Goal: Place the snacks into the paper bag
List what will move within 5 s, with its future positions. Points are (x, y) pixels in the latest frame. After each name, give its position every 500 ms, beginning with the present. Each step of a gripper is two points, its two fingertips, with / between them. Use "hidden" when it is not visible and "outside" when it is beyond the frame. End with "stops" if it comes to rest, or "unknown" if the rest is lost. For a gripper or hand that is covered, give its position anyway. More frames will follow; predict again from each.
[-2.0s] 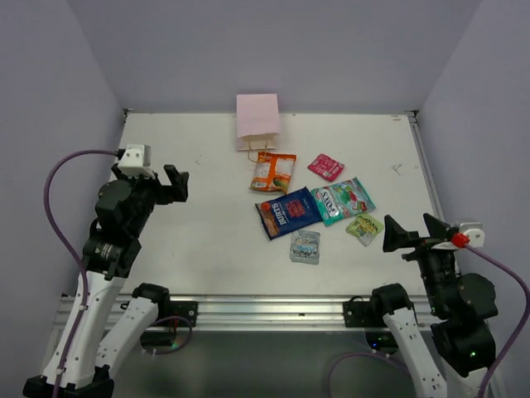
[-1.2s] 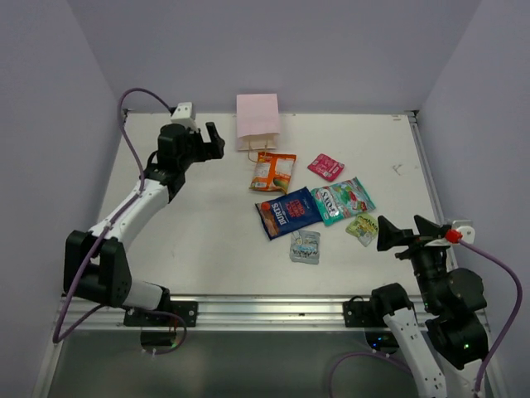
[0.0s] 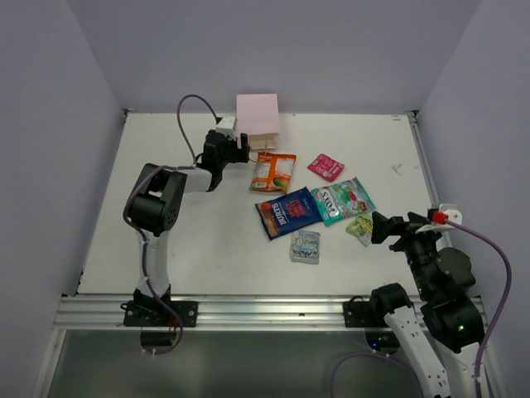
pink paper bag: (258, 122) (257, 122) (255, 122) (235, 120) (222, 145) (220, 168) (214, 176) (212, 176) (214, 175) (216, 168) (217, 165)
robot's left gripper: (228, 144)/(249, 147) (232, 137)/(245, 138) (237, 135)/(237, 135) (220, 122)/(220, 122) (206, 139)/(206, 139) (202, 159)/(202, 159) (202, 162)/(202, 162) (202, 164)/(202, 164) (186, 157)/(214, 157) (160, 156)/(192, 149) (178, 175)/(207, 169)
robot's right gripper: (375, 211)/(409, 210) (372, 211)/(406, 211) (367, 211)/(400, 210) (356, 209)/(388, 204) (325, 197)/(351, 189) (257, 205)/(279, 184) (225, 185)/(241, 163) (223, 181)/(227, 175) (228, 172)/(228, 172) (231, 167)/(232, 167) (229, 167)/(230, 167)

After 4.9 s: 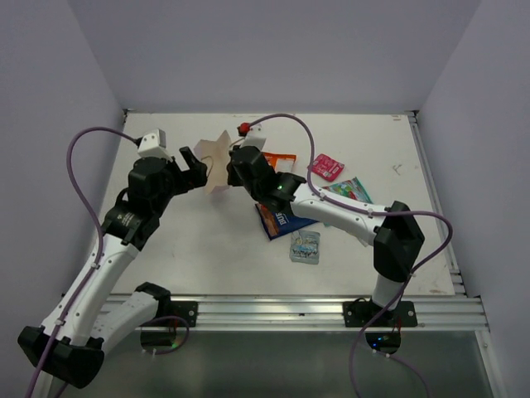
pink paper bag: (216, 164) (218, 168) (218, 170) (214, 168) (207, 165) (198, 166) (195, 170) stops
blue Burts crisp packet: (288, 213) (288, 213) (288, 213) (288, 213) (288, 213) (288, 213) (288, 213) (288, 213) (277, 215) (270, 217) (264, 219)
robot's left gripper: (175, 172)/(205, 165) (173, 165)/(202, 163) (185, 179)/(210, 178) (195, 182)/(200, 181) (191, 166)/(191, 166) (178, 163)/(178, 163) (175, 164)/(175, 164) stops
robot's right gripper: (229, 166)/(230, 166) (231, 171)/(231, 171) (230, 170)/(231, 170) (229, 172)/(230, 172) (223, 178)/(228, 178) (225, 175)/(250, 170) (288, 188)/(311, 190) (302, 195)/(320, 197) (285, 212)/(302, 212) (279, 212)/(299, 211) (274, 210)/(290, 212)

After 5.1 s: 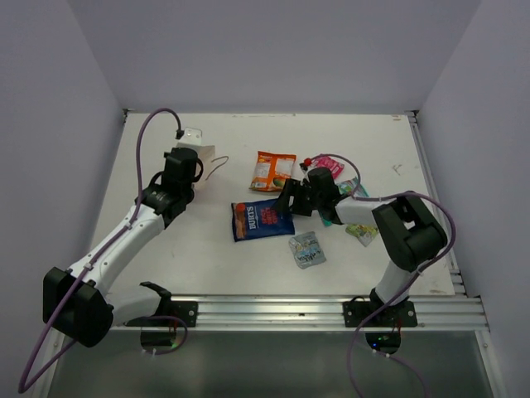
blue Burts crisp packet: (263, 219) (263, 226) (282, 214) (311, 209) (323, 210) (325, 210) (321, 210) (319, 203) (317, 196) (293, 161) (259, 137)
robot's right gripper: (273, 208)/(287, 211) (280, 211)/(280, 211) (301, 201)/(301, 201) (337, 199)/(337, 199) (351, 206)/(353, 208) (341, 207)/(357, 219) (335, 211)/(346, 220) (332, 219)/(335, 222) (333, 205)/(334, 205) (315, 163)/(316, 163) (278, 134)/(279, 134)

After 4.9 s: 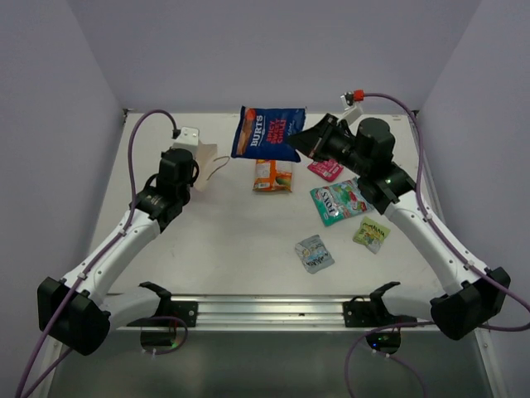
pink paper bag: (197, 171) (197, 171) (195, 172) (194, 173) (193, 176) (193, 179) (196, 178) (198, 177) (206, 175) stops
blue Burts crisp packet: (268, 133) (234, 148) (224, 167) (227, 177) (241, 169) (239, 175) (235, 176) (231, 177) (225, 177) (224, 177) (221, 179)
robot's left gripper: (176, 165)/(176, 165) (175, 165)/(176, 165) (175, 169)/(175, 169) (176, 171)/(176, 171) (187, 179)/(187, 179) (194, 180)/(194, 180) (195, 178)/(195, 178) (194, 174)/(194, 174) stops
robot's right gripper: (288, 138)/(288, 139) (248, 145)/(249, 146) (235, 174)/(236, 174) (244, 177)/(246, 177) (255, 168)/(256, 168) (247, 174)/(248, 174) (242, 178)/(243, 179) (239, 175)/(240, 176) (230, 177)/(231, 177) (230, 177)/(231, 177) (223, 182)/(224, 183)

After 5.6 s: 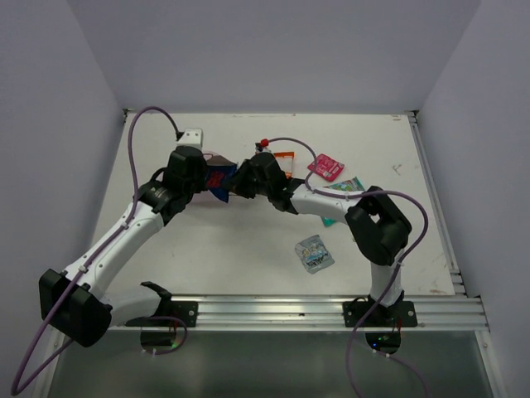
pink paper bag: (205, 177) (205, 177) (204, 177) (204, 177) (196, 175) (190, 175) stops
blue Burts crisp packet: (216, 180) (212, 180) (208, 181) (208, 181) (199, 178) (194, 178) stops
orange snack packet: (273, 172) (273, 172) (273, 172) (273, 172) (273, 172) (273, 172) (262, 191) (253, 207) (249, 213) (255, 226) (257, 230)
robot's left gripper: (197, 176)/(197, 176) (198, 177)/(198, 177) (192, 174)/(192, 174) (192, 175)/(192, 175) (184, 170)/(184, 170) (179, 173)/(179, 173) stops
robot's right gripper: (223, 186)/(224, 186) (219, 187)/(220, 188) (224, 178)/(233, 181) (261, 165)/(275, 167) (281, 179)/(295, 181) (267, 165)/(278, 164) (260, 189)/(270, 188) (243, 202)/(256, 197) (248, 213)/(258, 203) (252, 240)/(266, 234) (277, 224)/(300, 226)

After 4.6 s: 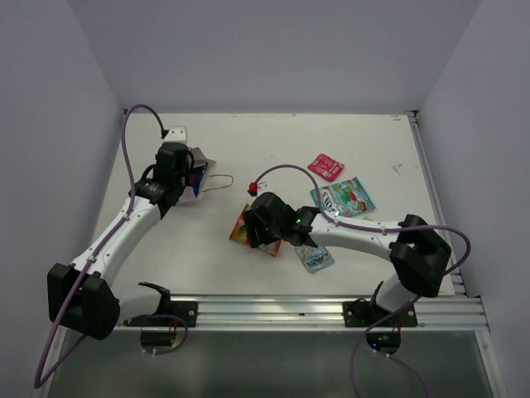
orange snack packet: (257, 230) (257, 230) (256, 230) (254, 229) (254, 228) (257, 196) (260, 165) (233, 162) (213, 165) (213, 167) (215, 160)
robot's right gripper: (249, 238)/(265, 232) (279, 233)/(302, 238) (265, 228)/(281, 237) (269, 231)/(269, 231) (268, 224)/(268, 224) (272, 190)/(272, 190) (267, 159)/(268, 159) (234, 159)/(234, 159) (215, 161)/(215, 161) (216, 164)/(217, 164) (217, 154)/(217, 154)

